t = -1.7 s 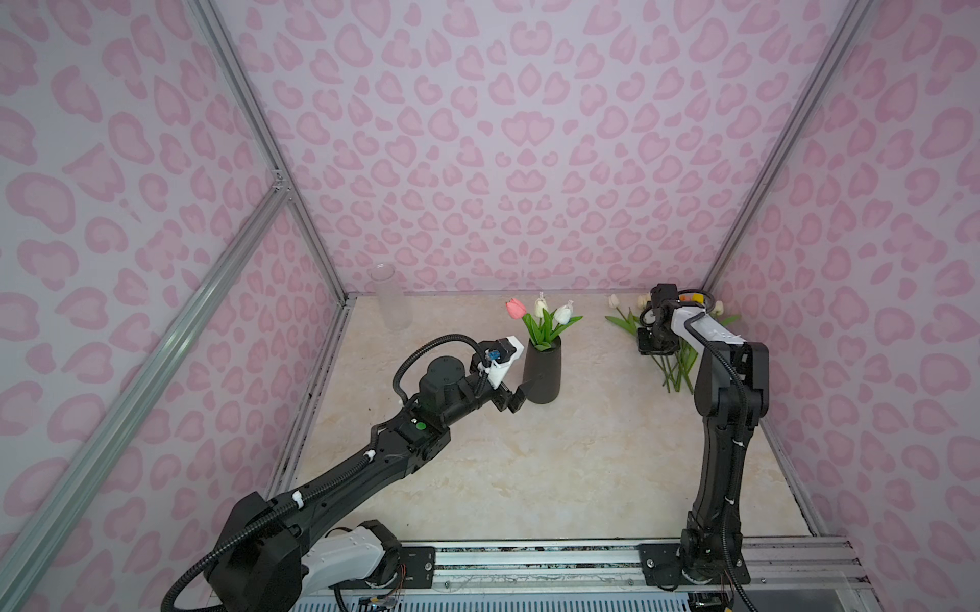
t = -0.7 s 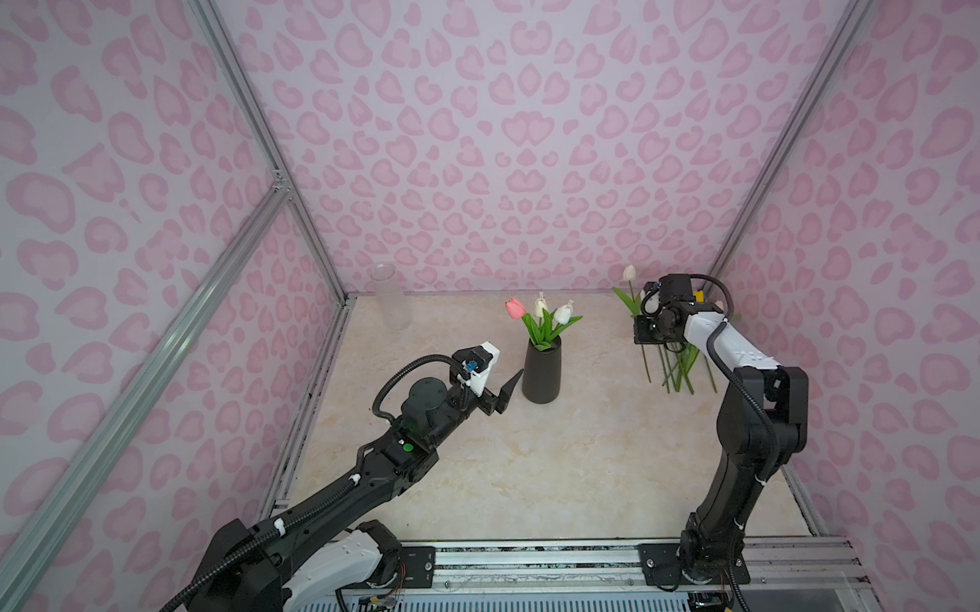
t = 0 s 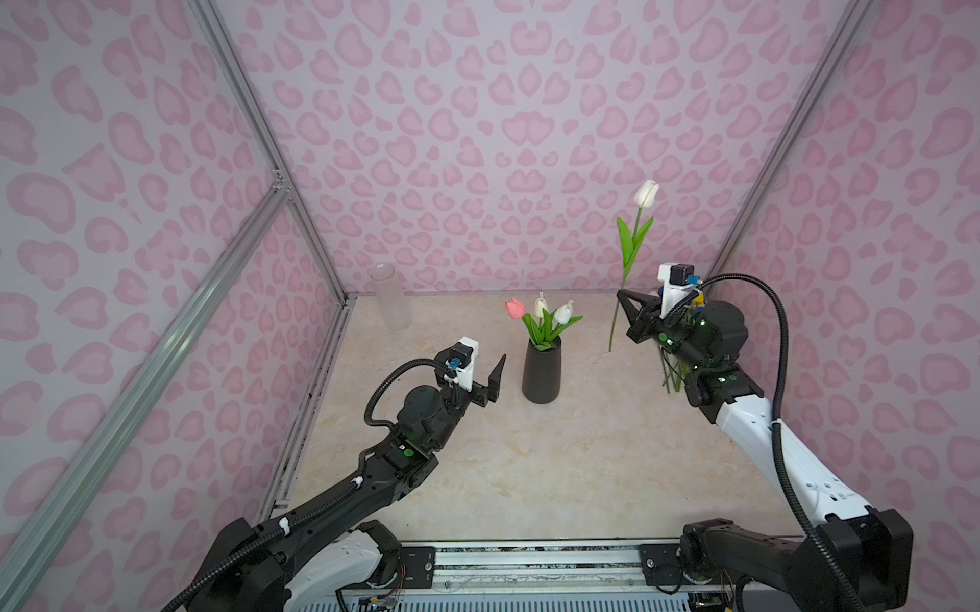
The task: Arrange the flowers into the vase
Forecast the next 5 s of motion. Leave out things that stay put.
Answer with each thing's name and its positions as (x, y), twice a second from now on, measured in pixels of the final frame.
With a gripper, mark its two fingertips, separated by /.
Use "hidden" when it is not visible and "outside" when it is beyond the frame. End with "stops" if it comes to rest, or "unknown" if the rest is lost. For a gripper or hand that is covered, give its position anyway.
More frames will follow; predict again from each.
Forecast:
white tulip: (631, 252) (603, 262) (575, 272) (560, 288) (557, 312) (556, 331) stops
robot's left gripper: (469, 340)/(505, 356) (468, 336)/(505, 351) (467, 335)/(504, 351) (462, 339)/(499, 354) (465, 339)/(502, 353) (468, 338)/(504, 353) (471, 338)/(507, 353) (470, 336)/(506, 351) (492, 334)/(525, 362) (504, 344)/(533, 374) (502, 347)/(531, 375)
robot's right gripper: (617, 292)/(618, 292) (561, 308)/(561, 307) (557, 303)/(557, 303) (554, 312)/(554, 312) (547, 331)/(551, 328) (551, 331)/(556, 327) (554, 322)/(568, 312) (575, 314)/(595, 301) (669, 283)/(692, 285) (661, 337)/(670, 339) (654, 355)/(664, 356)

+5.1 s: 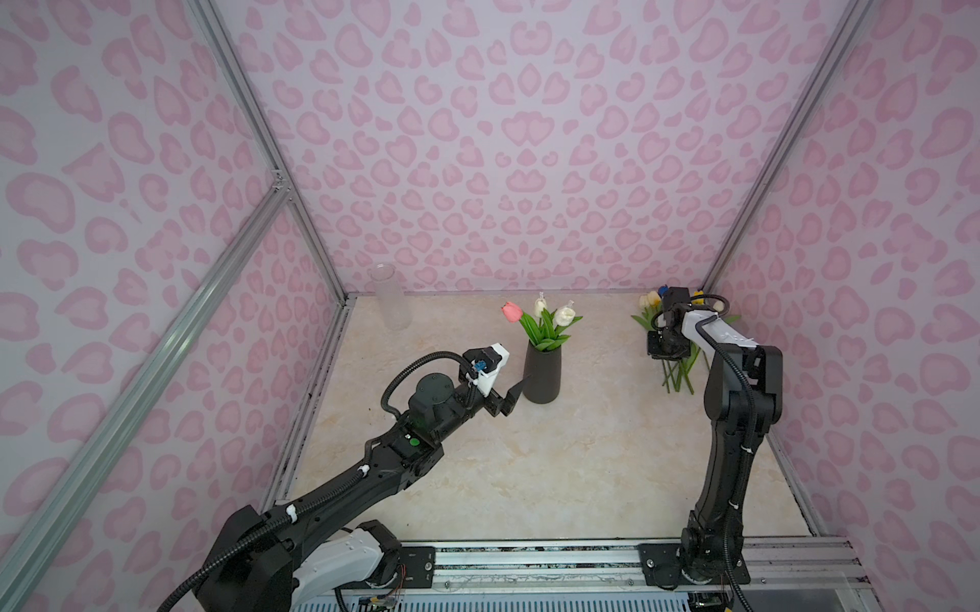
cream tulip: (654, 332) (651, 334) (631, 334) (637, 312) (617, 266) (578, 285) (552, 295) (548, 289) (543, 289) (540, 297) (540, 318)
robot's left gripper: (502, 347)/(531, 375) (497, 348)/(527, 376) (497, 349)/(527, 376) (483, 345)/(516, 368) (479, 336)/(514, 354) (479, 333)/(514, 351) (473, 334)/(510, 352) stops
robot's right gripper: (656, 357)/(665, 358) (656, 354)/(658, 355) (638, 352)/(639, 352) (643, 335)/(644, 335) (622, 307)/(623, 306) (572, 325)/(572, 325) (550, 322)/(551, 322) (552, 309)/(552, 309) (549, 309)/(550, 309) (545, 323)/(546, 322) (549, 327)/(557, 322)

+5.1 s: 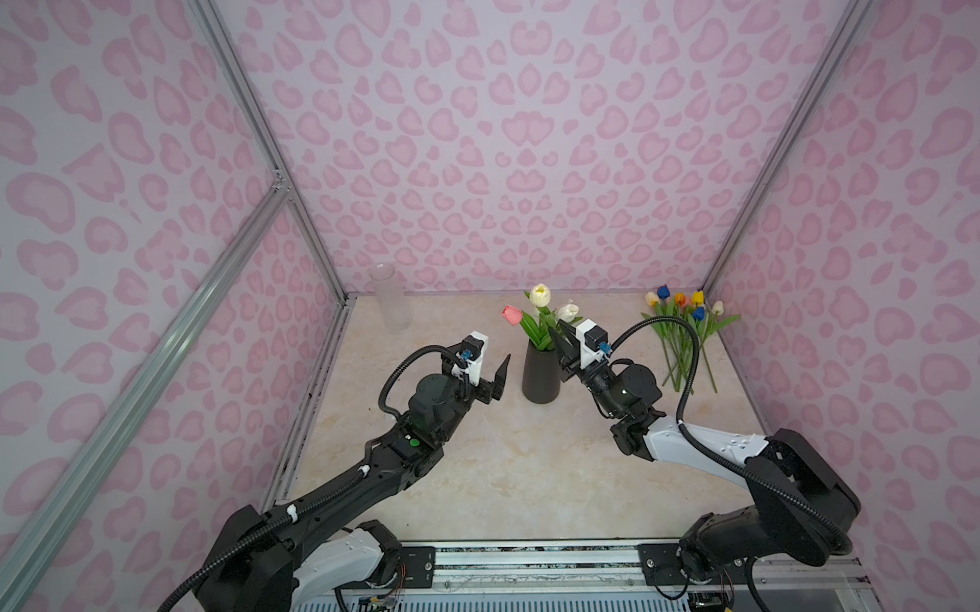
orange tulip: (677, 335) (677, 335) (677, 335) (677, 335) (677, 335) (677, 335) (678, 335) (682, 332) (686, 329) (679, 323) (633, 332)
blue tulip: (688, 347) (688, 347) (688, 347) (688, 347) (688, 347) (688, 347) (688, 347) (688, 346) (688, 346) (680, 340) (633, 343)
robot's left gripper: (473, 339)/(509, 356) (476, 336)/(512, 353) (474, 332)/(511, 350) (493, 346)/(524, 374) stops
robot's right gripper: (550, 327)/(559, 322) (555, 323)/(564, 317) (596, 303)/(607, 298) (677, 303)/(691, 306) (694, 338)/(705, 343) (683, 354)/(692, 358) (682, 355)/(688, 357) (684, 353)/(685, 353) (682, 347)/(683, 347) (680, 340)/(680, 341) (631, 354)/(634, 354)

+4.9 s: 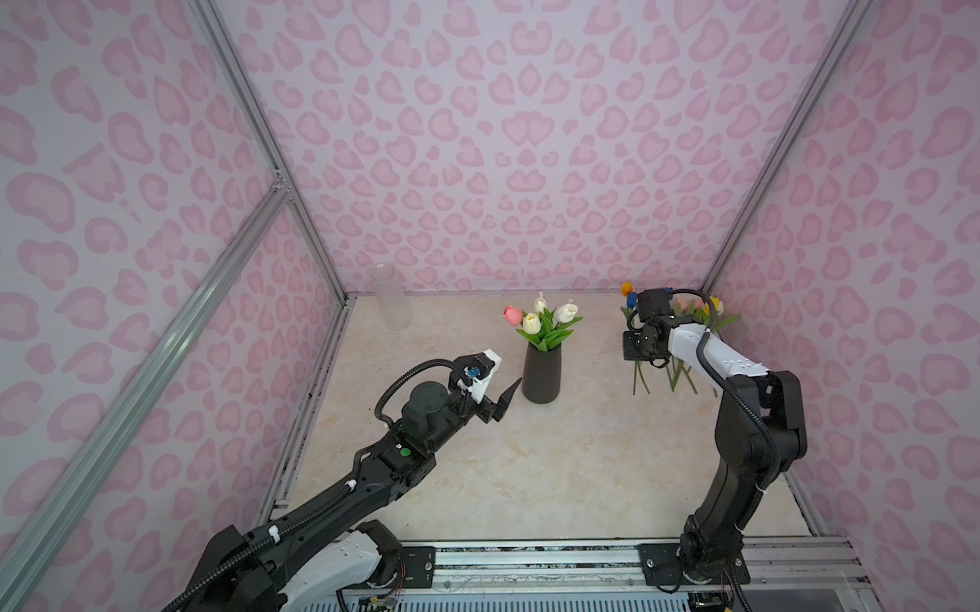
orange tulip: (634, 330) (626, 340) (617, 349) (619, 349) (623, 329) (624, 300) (621, 265) (583, 277) (572, 279) (569, 279) (565, 285)
robot's left gripper: (490, 353)/(520, 379) (489, 353)/(520, 379) (493, 351)/(523, 377) (492, 347)/(523, 374) (487, 348)/(519, 374) (468, 340)/(504, 361) stops
robot's right gripper: (635, 352)/(636, 352) (626, 355)/(629, 355) (622, 355)/(628, 354) (612, 359)/(622, 358) (619, 356)/(620, 356) (617, 308)/(617, 308) (596, 300)/(596, 300) (568, 306)/(569, 306) (562, 301)/(562, 300) (560, 293)/(560, 293) (555, 307)/(556, 307)

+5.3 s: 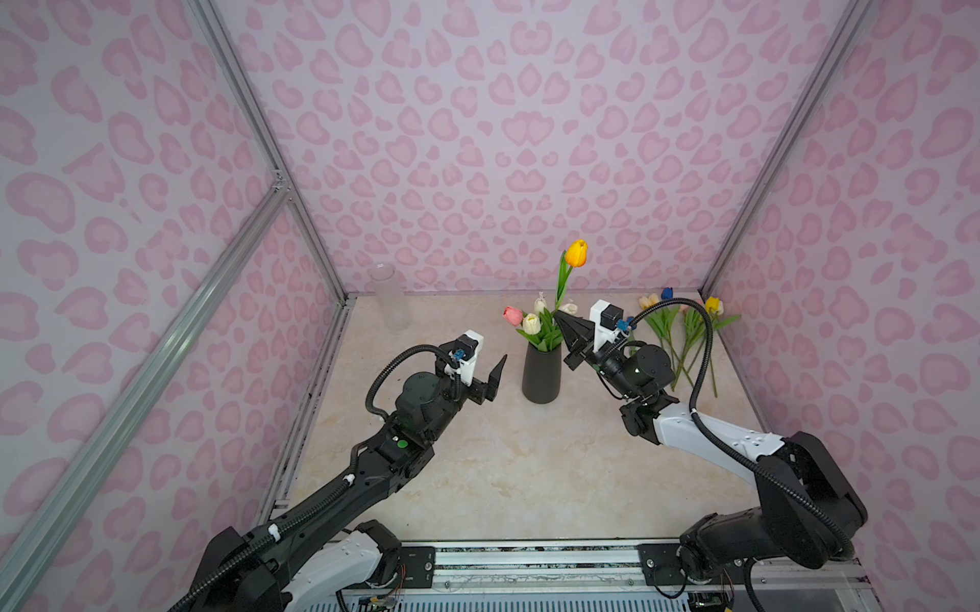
white tulip: (556, 332) (556, 332) (556, 332) (556, 332) (556, 332) (556, 332) (565, 327) (560, 323) (559, 308) (558, 278) (551, 260)
cream tulip: (536, 335) (536, 335) (536, 335) (536, 335) (536, 335) (536, 335) (542, 327) (536, 325) (536, 311) (537, 279) (531, 260)
orange tulip: (563, 291) (559, 309) (558, 321) (557, 333) (556, 344) (556, 344) (557, 340) (554, 335) (554, 320) (553, 288) (547, 269)
dark grey vase: (542, 370) (542, 370) (542, 370) (542, 370) (542, 370) (542, 370) (544, 367) (544, 364) (545, 352) (543, 321) (536, 298)
robot's left gripper: (470, 336)/(505, 356) (471, 337)/(506, 356) (472, 337)/(507, 356) (474, 335)/(509, 354) (467, 340)/(502, 358) (461, 340)/(498, 357) (458, 341)/(495, 358) (457, 339)/(494, 357) (456, 340)/(493, 357) (455, 340)/(492, 357) (445, 340)/(484, 355)
robot's right gripper: (555, 314)/(556, 313) (551, 329)/(553, 328) (556, 332)/(568, 321) (566, 341)/(586, 323) (568, 371)/(599, 353) (536, 364)/(566, 344) (533, 345)/(559, 330) (533, 341)/(554, 327) (533, 333)/(554, 318) (534, 290)/(554, 279) (526, 271)/(546, 260)

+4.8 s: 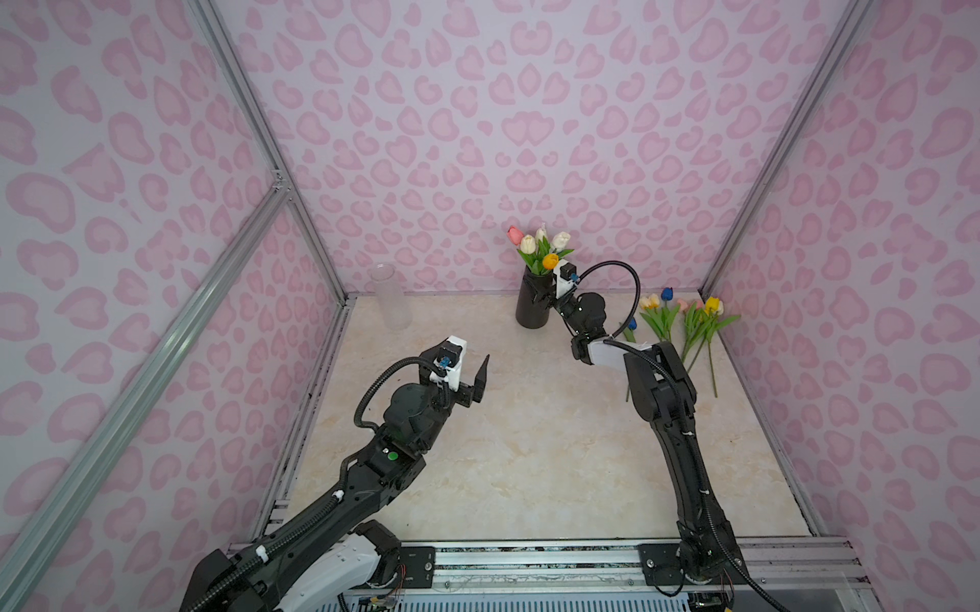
robot's left gripper: (450, 340)/(488, 356) (446, 340)/(484, 356) (446, 340)/(485, 356) (440, 336)/(479, 351) (378, 299)/(424, 300) (358, 299)/(396, 297) (369, 291)/(404, 294) (372, 288)/(405, 292) (368, 278)/(401, 281) stops
robot's right gripper: (526, 273)/(546, 262) (527, 272)/(546, 261) (527, 275)/(555, 259) (536, 287)/(563, 270) (545, 315)/(576, 294) (557, 340)/(590, 315) (566, 351)/(598, 324) (586, 352)/(623, 324) (601, 363)/(641, 330) stops

